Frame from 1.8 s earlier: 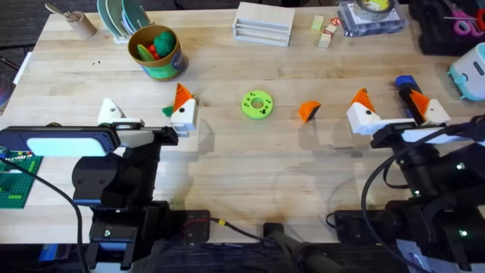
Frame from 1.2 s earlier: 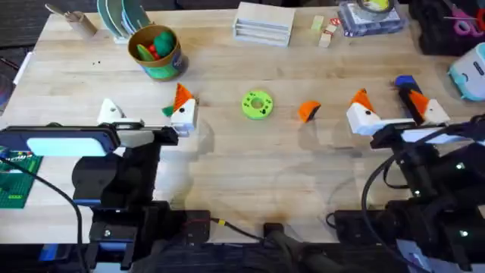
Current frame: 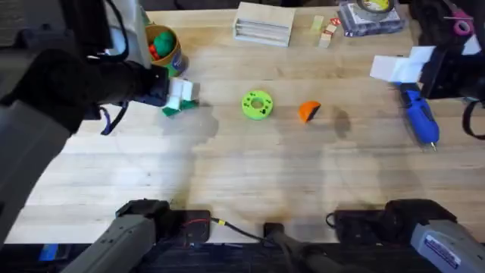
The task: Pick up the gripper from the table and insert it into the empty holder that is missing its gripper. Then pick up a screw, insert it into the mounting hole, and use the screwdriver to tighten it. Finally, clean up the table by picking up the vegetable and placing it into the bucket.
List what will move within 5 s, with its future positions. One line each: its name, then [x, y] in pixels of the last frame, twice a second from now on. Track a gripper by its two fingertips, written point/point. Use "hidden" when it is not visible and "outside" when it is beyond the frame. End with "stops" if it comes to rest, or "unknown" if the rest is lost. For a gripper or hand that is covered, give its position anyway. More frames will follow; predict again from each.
left gripper: [163, 46]/[191, 93] [182, 59]/[196, 113] [167, 47]/[196, 97] [141, 32]/[194, 78] [102, 16]/[203, 56] [111, 23]/[215, 64] [127, 29]/[225, 70] [141, 38]/[232, 76] [155, 66]/[233, 96] [165, 88]/[232, 111] [158, 91]/[225, 106]

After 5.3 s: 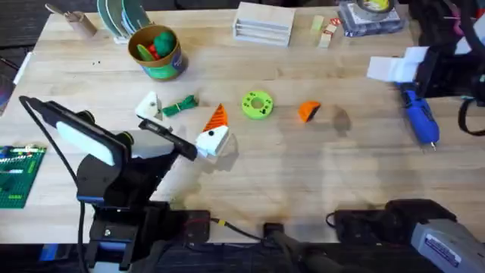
orange gripper finger: [309, 111] [309, 111] [309, 111] [309, 111] hidden hidden [309, 111] [311, 113] [318, 109] [349, 77] [311, 74]
left gripper: [155, 93]/[221, 103] [172, 97]/[233, 120] [189, 102]/[245, 136] [200, 105]/[253, 147] stops
right gripper: [378, 74]/[423, 71] [378, 74]/[423, 71] [378, 74]/[423, 71] [361, 82]/[404, 81] [319, 105]/[357, 104] [301, 113]/[332, 114] [302, 113]/[324, 115] [306, 114]/[320, 117] [316, 108]/[323, 112] [348, 77]/[354, 83] [312, 74]/[317, 81]

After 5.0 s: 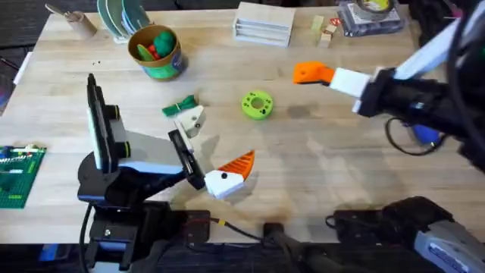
orange gripper finger: [311, 74] [251, 89] [229, 111] [224, 117] [221, 117] [215, 116] [207, 115] [199, 113] [196, 112] [197, 114] [202, 115]
left gripper: [202, 106]/[254, 149] [202, 106]/[254, 149] [202, 106]/[254, 149] [202, 106]/[254, 149] [202, 106]/[253, 149] [200, 105]/[252, 147] [195, 103]/[249, 141] [191, 101]/[247, 136] [189, 100]/[246, 134] [191, 101]/[247, 137] [196, 103]/[250, 141]
right gripper: [312, 74]/[317, 81] [252, 86]/[258, 97] [232, 108]/[238, 117] [227, 113]/[233, 123] [223, 113]/[229, 123] [217, 112]/[223, 122] [207, 109]/[214, 119] [198, 106]/[206, 117] [194, 105]/[202, 116] [195, 104]/[204, 116] [199, 101]/[209, 113]

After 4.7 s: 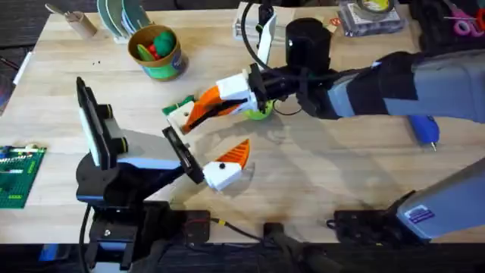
orange gripper finger: [199, 114] [204, 116] [208, 117] [208, 117] [208, 118] [208, 118] [206, 116] [200, 111] [191, 107] [183, 108] [182, 108]
left gripper: [193, 102]/[249, 138] [197, 103]/[251, 144] [201, 105]/[253, 148] [201, 105]/[253, 148] [202, 105]/[253, 149] [202, 105]/[253, 148] [200, 104]/[252, 146] [200, 99]/[248, 138] [202, 93]/[242, 127] [198, 93]/[237, 120] [196, 94]/[236, 119]
right gripper: [196, 104]/[205, 115] [200, 99]/[211, 112] [204, 96]/[217, 110] [204, 96]/[217, 111] [205, 96]/[217, 111] [205, 100]/[215, 114] [205, 101]/[214, 113] [199, 95]/[208, 107] [191, 88]/[199, 102] [183, 87]/[192, 102] [182, 88]/[190, 102]

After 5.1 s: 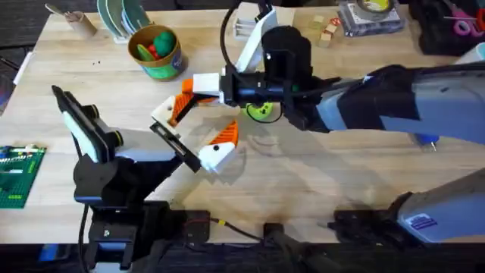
orange gripper finger: [183, 108] [196, 113] [200, 115] [210, 121] stops
left gripper: [196, 94]/[236, 119] [216, 102]/[246, 130] [221, 105]/[249, 134] [233, 114]/[255, 154] [236, 117]/[257, 160] stops
right gripper: [182, 88]/[190, 102] [176, 100]/[196, 111] [195, 88]/[212, 100] [223, 76]/[242, 84] [234, 95]/[252, 101] [225, 113]/[235, 119] [222, 115]/[231, 121] [221, 114]/[230, 121] [219, 115]/[228, 122] [220, 110]/[232, 119] [227, 93]/[244, 99]

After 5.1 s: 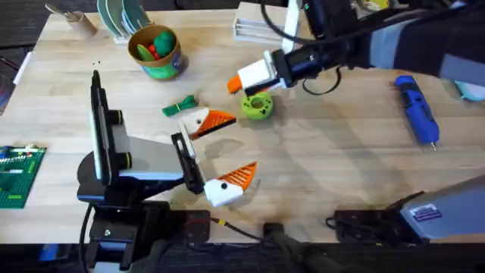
right gripper: [229, 89]/[246, 94] [253, 104]/[265, 106] [253, 107]/[265, 107] [253, 110]/[265, 107] [252, 114]/[265, 108] [254, 113]/[265, 107] [258, 111]/[264, 108] [260, 110]/[264, 108] [258, 97]/[262, 94] [251, 79]/[254, 77] [218, 89]/[222, 87]

